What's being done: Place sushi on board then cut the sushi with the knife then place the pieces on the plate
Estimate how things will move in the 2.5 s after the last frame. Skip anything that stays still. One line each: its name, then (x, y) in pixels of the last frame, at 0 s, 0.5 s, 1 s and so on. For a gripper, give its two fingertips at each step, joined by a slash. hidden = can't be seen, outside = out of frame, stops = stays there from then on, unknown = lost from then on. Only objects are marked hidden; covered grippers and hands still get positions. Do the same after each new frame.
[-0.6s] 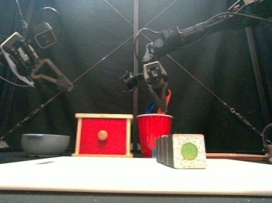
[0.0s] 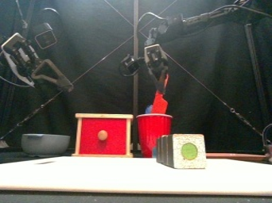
red plastic knife: (159, 106) (160, 76) (157, 59) (158, 64) (166, 85) (164, 86)
robot's left gripper: (63, 90)/(63, 90) (64, 87)/(64, 87) (66, 74)/(66, 74) (75, 63)/(75, 63) (89, 69)/(83, 47) (108, 88)/(106, 68)
robot's right gripper: (157, 89)/(158, 90) (164, 58)/(164, 59) (173, 43)/(173, 45) (182, 56)/(181, 58) (192, 73)/(190, 75) (191, 73)/(189, 75)

